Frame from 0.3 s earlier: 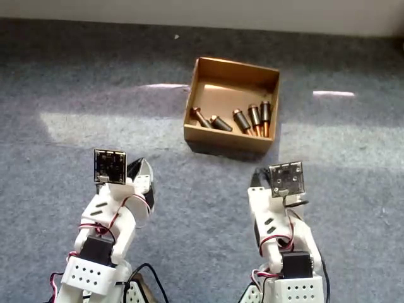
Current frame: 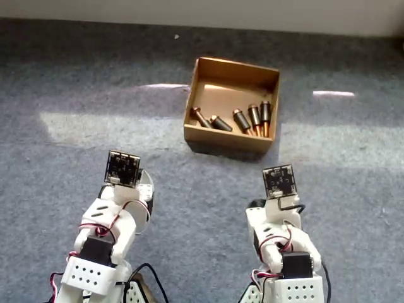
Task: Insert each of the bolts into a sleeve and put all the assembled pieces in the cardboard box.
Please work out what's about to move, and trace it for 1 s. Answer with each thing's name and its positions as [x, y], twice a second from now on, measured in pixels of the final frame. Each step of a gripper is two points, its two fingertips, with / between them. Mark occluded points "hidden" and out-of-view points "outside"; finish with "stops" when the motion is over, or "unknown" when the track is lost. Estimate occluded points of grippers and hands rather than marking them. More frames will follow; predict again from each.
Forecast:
left gripper: [143, 170]/[139, 170] [133, 190]/[129, 190] [128, 200]/[124, 200]
right gripper: [268, 199]/[261, 199] [270, 217]/[264, 217] [270, 217]/[264, 217]

